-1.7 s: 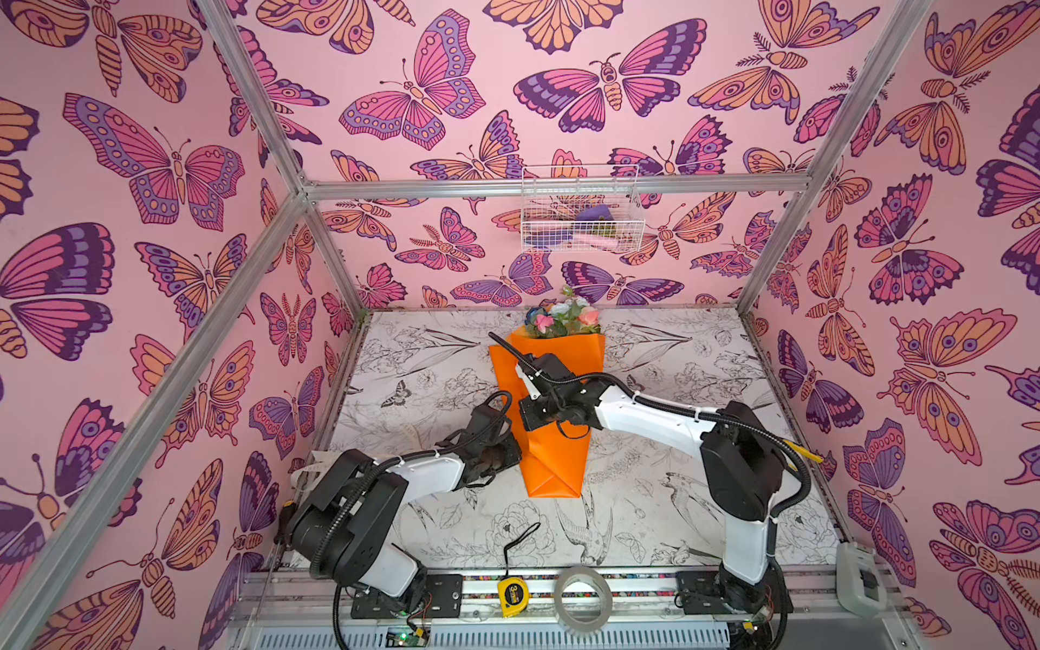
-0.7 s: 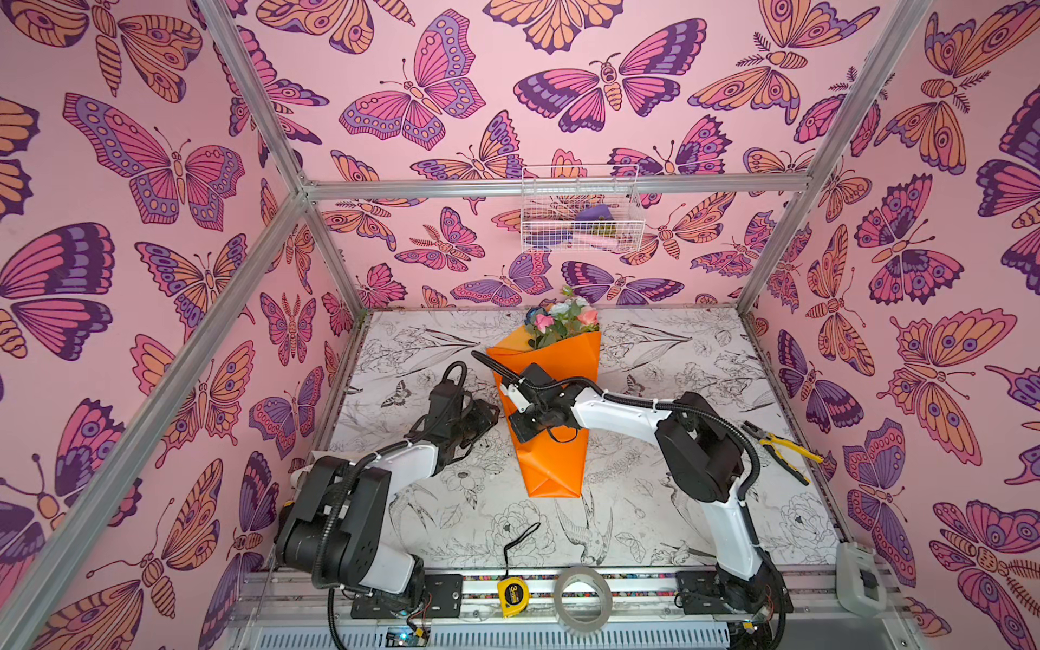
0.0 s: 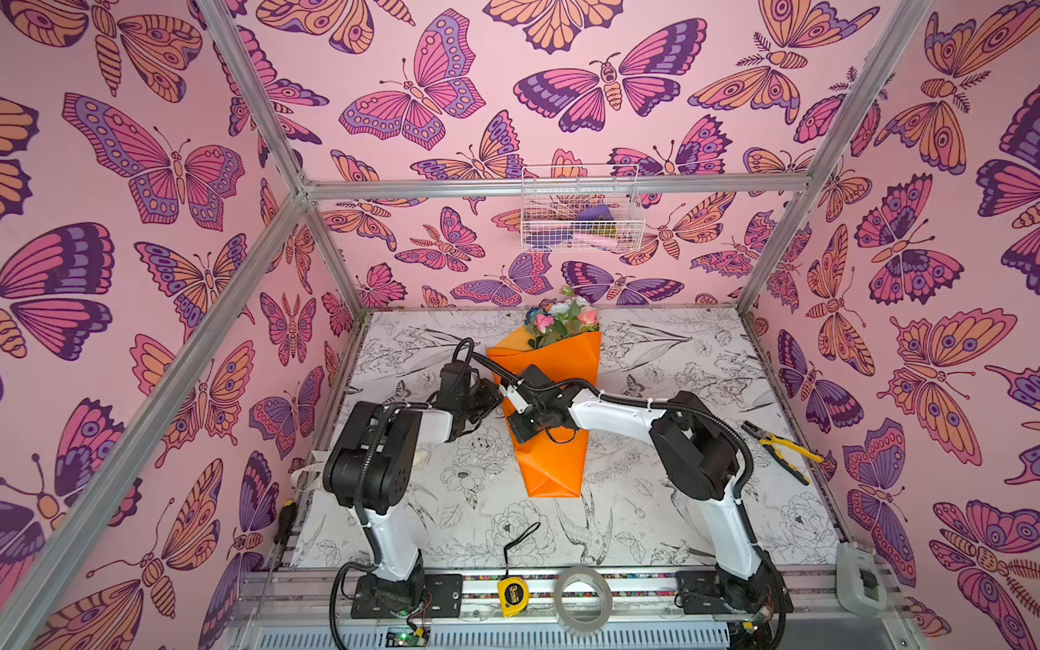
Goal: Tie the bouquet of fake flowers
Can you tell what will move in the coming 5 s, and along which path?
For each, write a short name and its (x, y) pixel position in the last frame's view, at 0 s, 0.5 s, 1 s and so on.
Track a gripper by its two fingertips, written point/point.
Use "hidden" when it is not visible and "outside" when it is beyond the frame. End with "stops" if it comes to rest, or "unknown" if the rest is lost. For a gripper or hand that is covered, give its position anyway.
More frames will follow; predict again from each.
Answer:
left gripper: (502, 398)/(499, 388) (501, 396)/(497, 386) (500, 394)/(496, 384) (499, 392)/(494, 382) (501, 393)/(497, 384) (512, 425)/(513, 413) (527, 455)/(524, 449) (530, 461)/(529, 455) stops
right gripper: (518, 442)/(512, 431) (525, 451)/(521, 440) (532, 459)/(530, 450) (540, 468)/(540, 460) (541, 471)/(541, 463) (541, 471)/(541, 463) (543, 467)/(544, 459) (553, 446)/(554, 440) (559, 426)/(561, 421) (568, 406)/(570, 401) (577, 379)/(579, 374)

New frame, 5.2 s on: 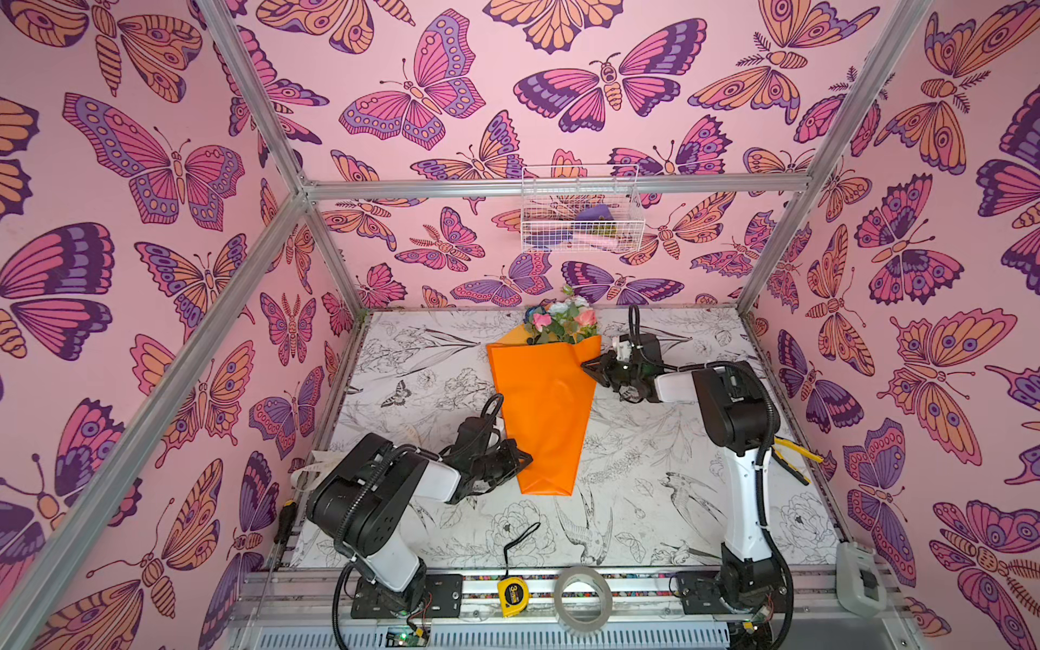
left gripper: (533, 461)/(530, 457) (532, 463)/(529, 457) (532, 464)/(528, 458) (532, 465)/(529, 458) (533, 465)/(530, 458) (533, 465)/(530, 458) (533, 465)/(530, 459) (533, 465)/(530, 460) (524, 455)/(528, 442) (518, 448)/(522, 429) (517, 445)/(514, 429)
right gripper: (580, 369)/(583, 364) (593, 354)/(595, 349) (605, 339)/(607, 334) (605, 349)/(608, 343) (593, 375)/(596, 369) (591, 370)/(593, 365) (599, 351)/(602, 344) (611, 335)/(614, 328) (617, 380)/(611, 370) (607, 411)/(594, 398) (582, 401)/(568, 388)

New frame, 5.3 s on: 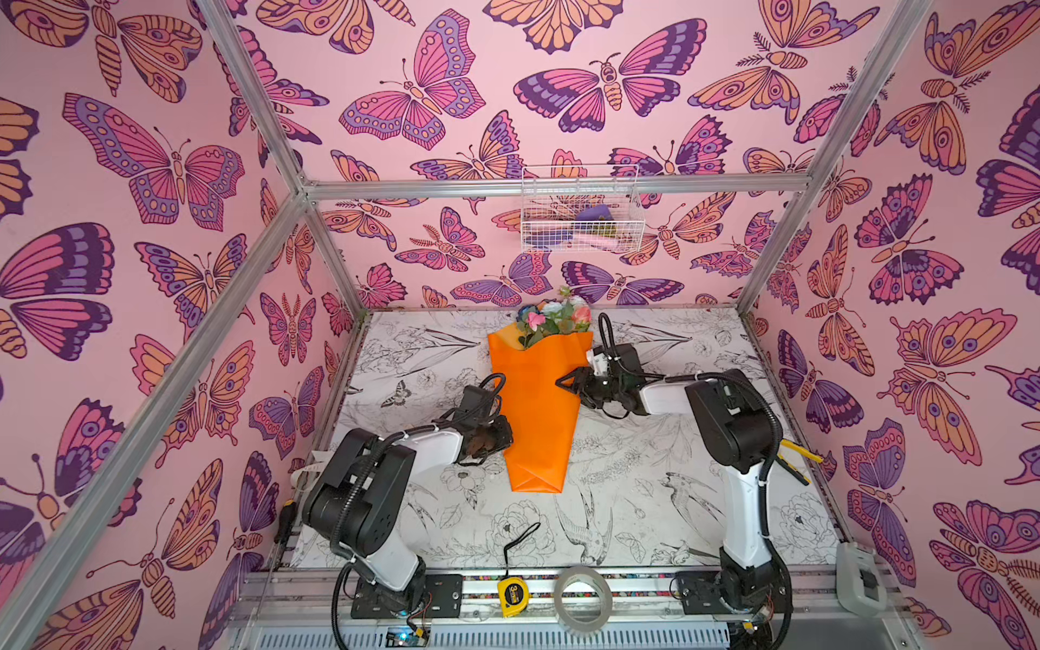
bouquet wrapped in orange paper: (541, 385) (551, 386) (599, 396) (651, 403) (669, 404) stops
left gripper: (512, 442)/(509, 429) (514, 439)/(513, 426) (512, 435)/(514, 420) (505, 431)/(506, 414) (500, 432)/(495, 413) (486, 435)/(478, 413) (479, 437)/(471, 413) (477, 437)/(469, 414) (469, 435)/(459, 414) (442, 431)/(429, 413) (432, 439)/(421, 427)
right gripper: (570, 395)/(556, 382) (576, 399)/(564, 390) (620, 405)/(615, 399) (676, 410)/(670, 403) (706, 408)/(697, 400) (710, 423)/(702, 414) (680, 453)/(673, 444) (673, 487)/(667, 478) (670, 492)/(663, 482) (673, 481)/(665, 471) (670, 474)/(663, 465)

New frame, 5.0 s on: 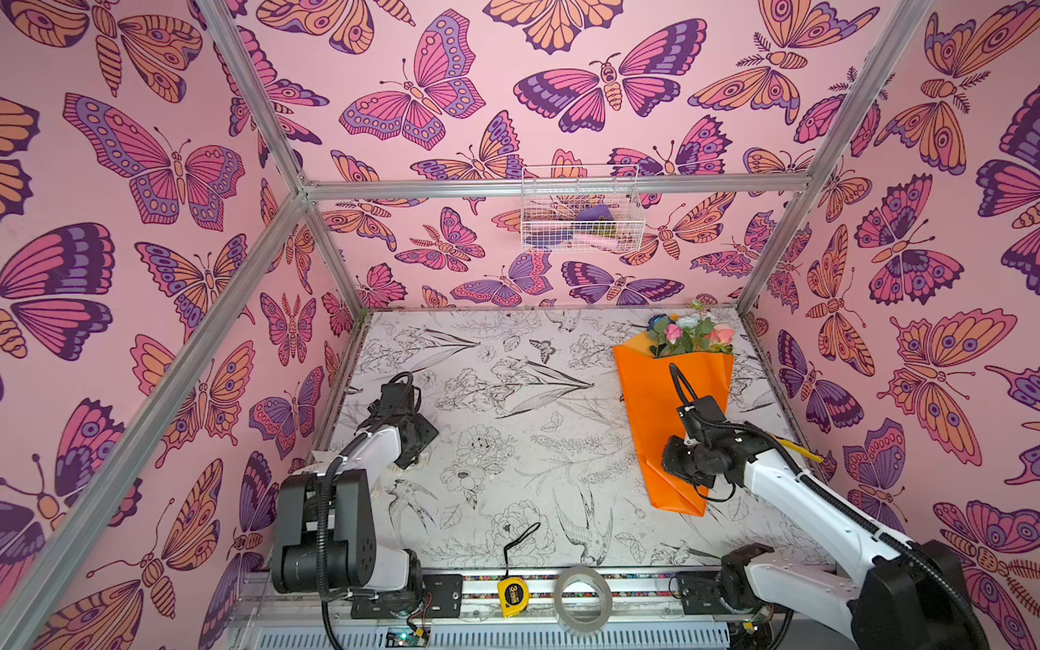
cream ribbon: (349, 471) (367, 461) (417, 452) (468, 442) (474, 440) (474, 440) (474, 437) (487, 429) (501, 421) (503, 432) (505, 443)
left gripper: (432, 439)/(421, 427) (458, 435)/(455, 426) (459, 424)/(453, 412) (460, 413)/(452, 398) (477, 403)/(472, 387) (487, 409)/(484, 395) (484, 406)/(483, 393) (354, 371)/(350, 361) (224, 336)/(218, 328) (281, 344)/(272, 332) (338, 353)/(326, 336)
right gripper: (670, 474)/(663, 465) (668, 471)/(661, 461) (645, 461)/(640, 450) (622, 450)/(619, 439) (559, 438)/(550, 427) (535, 450)/(522, 437) (533, 445)/(523, 434) (572, 424)/(565, 412) (611, 403)/(608, 390) (614, 411)/(611, 398) (617, 418)/(614, 405)

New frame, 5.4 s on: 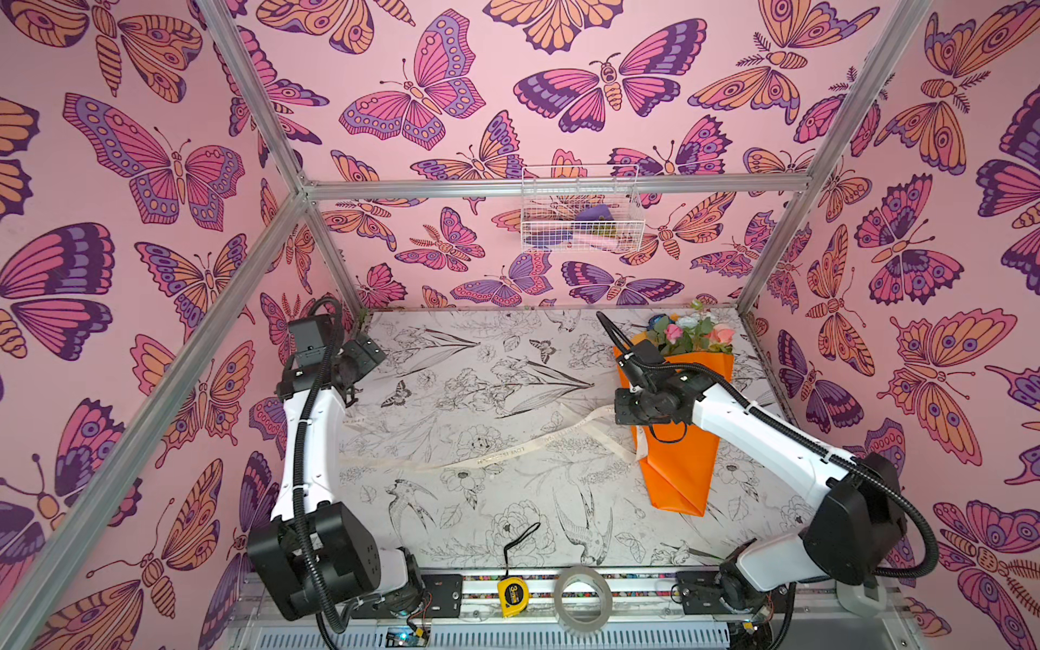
bouquet wrapped in orange paper: (674, 406) (674, 406) (674, 406) (675, 406) (675, 405) (676, 405) (674, 404) (671, 403) (679, 397) (710, 370) (742, 358)
left gripper: (384, 359)/(369, 340) (451, 366)/(440, 347) (537, 372)/(532, 353) (603, 385)/(600, 368) (616, 396)/(613, 381) (629, 407)/(626, 394) (634, 412)/(631, 398) (637, 415)/(634, 400) (633, 421)/(631, 403) (630, 454)/(640, 420) (639, 490)/(663, 461)
right gripper: (619, 424)/(616, 411) (620, 439)/(615, 426) (655, 431)/(645, 420) (704, 420)/(689, 407) (702, 418)/(682, 405) (699, 416)/(674, 403) (684, 415)/(665, 404) (666, 415)/(656, 404) (666, 412)/(660, 402) (689, 399)/(683, 389) (715, 399)/(708, 390)

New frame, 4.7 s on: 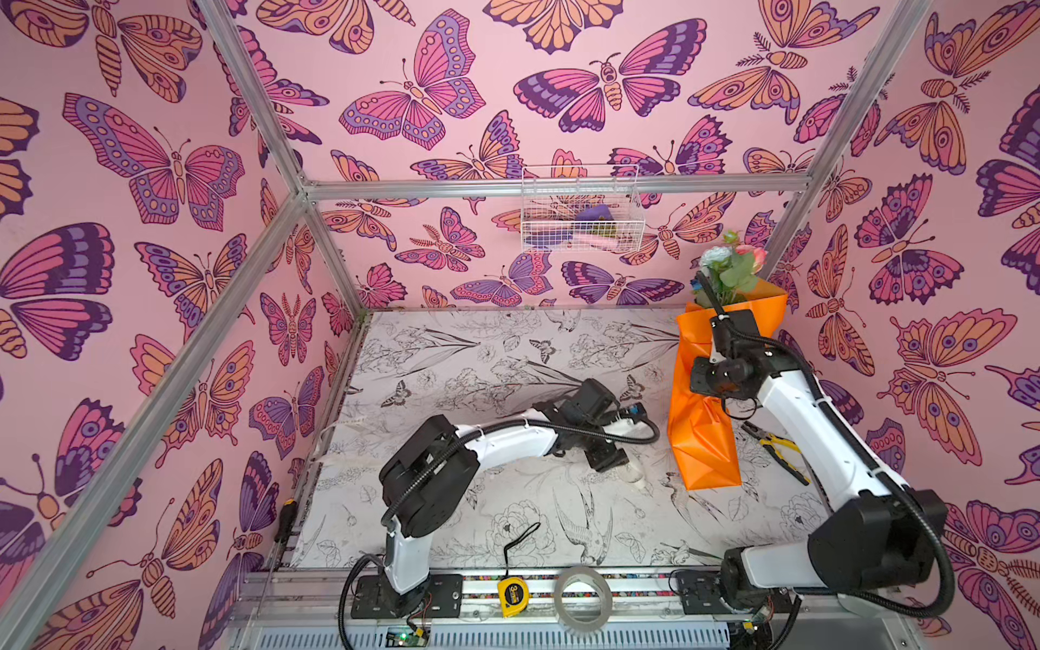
bouquet wrapped in orange paper: (720, 361) (755, 358) (789, 360) (783, 357) (745, 366) (701, 380) (689, 389) (657, 394) (601, 398) (566, 410) (556, 417)
cream ribbon: (504, 453) (506, 457) (512, 460) (516, 460) (518, 460) (520, 460) (521, 454) (529, 430) stops
left gripper: (629, 465)/(644, 426) (652, 487)/(676, 459) (692, 472)/(712, 440) (702, 477)/(714, 436) (644, 481)/(653, 450) (572, 483)/(579, 466) (570, 470)/(575, 454) (573, 437)/(577, 421) (518, 433)/(516, 414) (452, 423)/(441, 402) (409, 426)/(393, 404)
right gripper: (697, 395)/(691, 385) (724, 401)/(717, 391) (748, 402)/(741, 392) (749, 396)/(742, 387) (722, 408)/(715, 399) (687, 425)/(681, 415) (673, 430)/(667, 421) (645, 429)/(639, 419) (593, 430)/(588, 421) (558, 434)/(553, 424) (550, 440)/(545, 430)

